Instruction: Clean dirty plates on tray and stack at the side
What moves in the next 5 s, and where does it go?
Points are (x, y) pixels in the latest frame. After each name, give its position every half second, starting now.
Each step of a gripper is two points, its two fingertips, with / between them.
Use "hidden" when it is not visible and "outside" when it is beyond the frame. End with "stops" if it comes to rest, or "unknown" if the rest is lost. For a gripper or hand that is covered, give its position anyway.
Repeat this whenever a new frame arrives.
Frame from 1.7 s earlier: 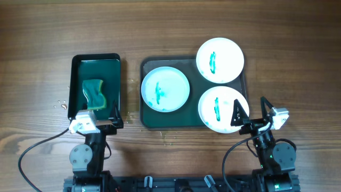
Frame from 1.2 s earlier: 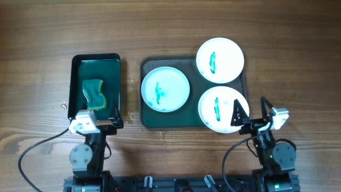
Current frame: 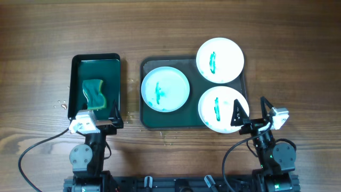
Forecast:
robot's left gripper: (86, 104)/(113, 101) (86, 104)/(113, 101) (86, 104)/(113, 101) (89, 104)/(116, 102) (85, 97)/(114, 95) (94, 91)/(121, 84) (101, 89)/(126, 82) (85, 94)/(111, 84) (86, 90)/(111, 80) (80, 92)/(103, 82) (83, 97)/(99, 90)
robot's right gripper: (236, 101)/(261, 98) (237, 100)/(262, 98) (239, 99)/(262, 98) (233, 103)/(257, 99) (232, 93)/(258, 91) (226, 88)/(250, 91) (198, 89)/(213, 91) (187, 84)/(194, 85) (189, 85)/(189, 85) stops

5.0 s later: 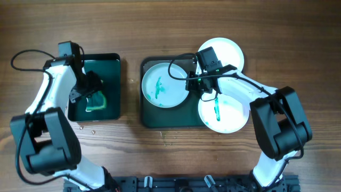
green and yellow sponge: (95, 96) (94, 99) (115, 84) (138, 76) (160, 89) (161, 90) (160, 86) (170, 80) (163, 89) (172, 88) (155, 85)
robot's left gripper: (83, 97)/(99, 90) (93, 97)/(94, 97) (96, 81)/(96, 81) (142, 69)/(142, 69) (157, 86)/(157, 86) (165, 89)/(166, 89) (154, 88)/(155, 88) (168, 78)/(168, 78) (153, 88)/(153, 88) (175, 85)/(175, 85) (151, 87)/(151, 87)

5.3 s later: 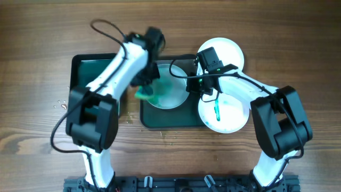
green and yellow sponge: (145, 89) (133, 68) (129, 68) (130, 68) (134, 68) (140, 68) stops
pale blue plate: (166, 86) (173, 83) (189, 72) (193, 62) (197, 65) (228, 67) (244, 72) (260, 77) (272, 81) stops
robot's left gripper: (143, 83)/(143, 83) (131, 60)/(131, 60) (128, 60)/(128, 60) (128, 60)/(128, 60) (133, 60)/(133, 60) (140, 59)/(140, 59) (140, 59)/(140, 59) (140, 59)/(140, 59) (139, 61)/(139, 61) stops
robot's right gripper: (188, 89)/(188, 89) (197, 82)/(197, 82) (216, 71)/(216, 71) (216, 66)/(216, 66) (217, 69)/(217, 69) (268, 72)/(268, 73) (295, 91)/(295, 92) (284, 95)/(287, 101) (262, 104)/(267, 108) (247, 112)/(251, 114) (246, 116)/(247, 117)

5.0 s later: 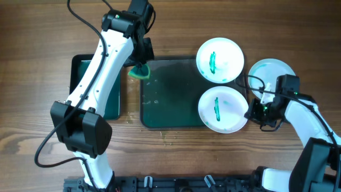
green and yellow sponge: (140, 70) (140, 70) (141, 71) (142, 71) (143, 71) (155, 81) (159, 94) (166, 93) (169, 93) (168, 93) (168, 89)
white plate: (223, 109) (212, 108) (194, 104) (184, 98) (174, 89) (169, 89) (168, 90) (168, 90) (166, 91) stops
robot's left gripper: (139, 62)/(139, 62) (139, 62)/(139, 62) (140, 62)/(140, 62) (141, 62)/(141, 62) (142, 62)/(142, 62) (156, 76)/(156, 76) (160, 89)/(160, 89) (168, 90)/(168, 90) (169, 89)/(169, 89) (167, 92)/(168, 92) (164, 84)/(164, 84)
robot's right gripper: (246, 116)/(247, 117) (239, 114)/(239, 114) (213, 110)/(213, 111) (208, 102)/(208, 102) (196, 93)/(197, 93) (191, 96)/(191, 96) (189, 97)/(189, 97) (188, 97)/(188, 97) (187, 97)/(188, 97) stops

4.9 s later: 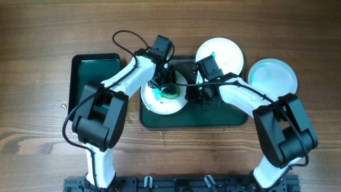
green and yellow sponge: (170, 87) (158, 94) (164, 98) (171, 100) (176, 99) (173, 95) (171, 90) (165, 88) (158, 88) (158, 93) (178, 92)
robot's left gripper: (169, 85)/(169, 85) (154, 92)/(154, 92) (165, 97)/(165, 97) (181, 100)/(181, 100) (176, 95)/(176, 95) (153, 90)/(153, 90) (171, 86)/(171, 86) (174, 93)/(174, 93) (157, 84)/(157, 84) (161, 91)/(161, 91) (175, 85)/(175, 85)
robot's right gripper: (186, 98)/(186, 98) (185, 98)/(186, 98) (192, 91)/(193, 91) (193, 90)/(193, 90) (193, 91)/(193, 91) (188, 95)/(188, 95) stops

